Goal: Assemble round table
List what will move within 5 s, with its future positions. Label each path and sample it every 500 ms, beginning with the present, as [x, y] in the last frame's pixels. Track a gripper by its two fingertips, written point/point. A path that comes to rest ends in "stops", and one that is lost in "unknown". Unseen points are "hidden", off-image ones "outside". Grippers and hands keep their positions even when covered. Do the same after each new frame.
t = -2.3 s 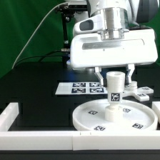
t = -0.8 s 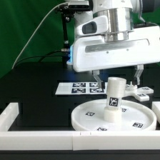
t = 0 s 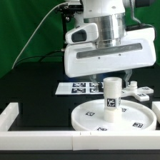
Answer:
white cylindrical table leg: [113, 95] [115, 95] [116, 96] [116, 96] [116, 96] [116, 96] stops
gripper: [102, 90]/[122, 88] [105, 89]/[122, 90] [111, 89]/[123, 91] [107, 87]/[136, 87] [104, 91]/[130, 86] [108, 90]/[126, 87] [108, 88]/[125, 90] [111, 87]/[121, 91] [110, 88]/[137, 89] [107, 90]/[134, 87] [109, 92]/[132, 87]

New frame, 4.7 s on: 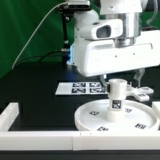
gripper: [109, 91]/[133, 87] [110, 91]/[129, 88] [109, 91]/[127, 91] [110, 90]/[122, 93] [97, 91]/[124, 91] [98, 92]/[126, 90] [108, 93]/[127, 88] [110, 92]/[125, 90] [108, 91]/[125, 91] [106, 90]/[119, 92] [107, 90]/[131, 91]

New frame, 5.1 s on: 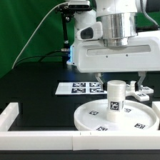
gripper: [108, 90]/[135, 90] [107, 91]/[135, 89] [107, 92]/[129, 89] [107, 92]/[124, 89] [109, 91]/[125, 90] [109, 90]/[125, 92] [113, 89]/[124, 92] [117, 89]/[121, 92] [112, 88]/[125, 93] [104, 90]/[128, 91] [108, 90]/[137, 90]

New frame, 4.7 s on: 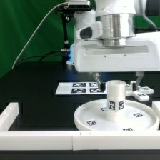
gripper: [105, 90]/[132, 91] [108, 91]/[135, 90] [102, 94]/[125, 90] [106, 93]/[122, 91] [108, 92]/[126, 93] [110, 92]/[126, 94] [111, 91]/[125, 94] [116, 73]/[140, 75] [115, 74]/[139, 77] [120, 74]/[145, 76] [136, 69]/outside

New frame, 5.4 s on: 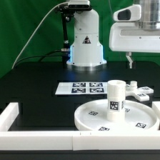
gripper: [136, 68]/outside [131, 67]/[157, 70] [130, 73]/[153, 72] [133, 76]/[155, 74] [136, 77]/[156, 75] [132, 80]/[151, 78] [129, 81]/[148, 81] [128, 81]/[147, 81] [128, 83]/[146, 83] [124, 87]/[142, 87] [130, 86]/[136, 87]

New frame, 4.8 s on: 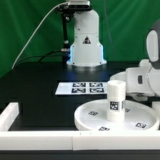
white cross-shaped table base: [132, 92] [132, 87] [128, 67] [126, 57] [109, 49] [99, 48] [69, 71] [56, 81] [48, 92] [29, 95] [32, 103]
gripper: [128, 87]/[138, 87] [130, 86]/[136, 86] [124, 62]/[131, 62] [121, 52]/[128, 52] [98, 48]/[107, 47] [96, 41]/[105, 39] [57, 69]/[68, 67] [49, 79]/[59, 78] [44, 93]/[54, 92] [18, 92]/[28, 93] [25, 103]/[36, 104]

